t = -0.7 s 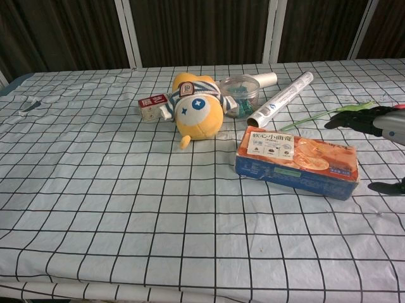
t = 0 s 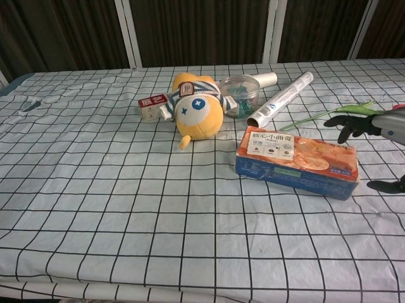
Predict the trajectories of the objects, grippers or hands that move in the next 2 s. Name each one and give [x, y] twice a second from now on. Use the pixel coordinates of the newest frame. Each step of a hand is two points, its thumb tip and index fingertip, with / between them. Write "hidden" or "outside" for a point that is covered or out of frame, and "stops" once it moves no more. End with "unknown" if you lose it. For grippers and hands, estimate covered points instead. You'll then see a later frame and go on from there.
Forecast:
five-fingered robot hand: [368, 184]/[325, 124] [361, 172]/[317, 135] [356, 159]/[313, 142] [358, 158]/[316, 137] outside

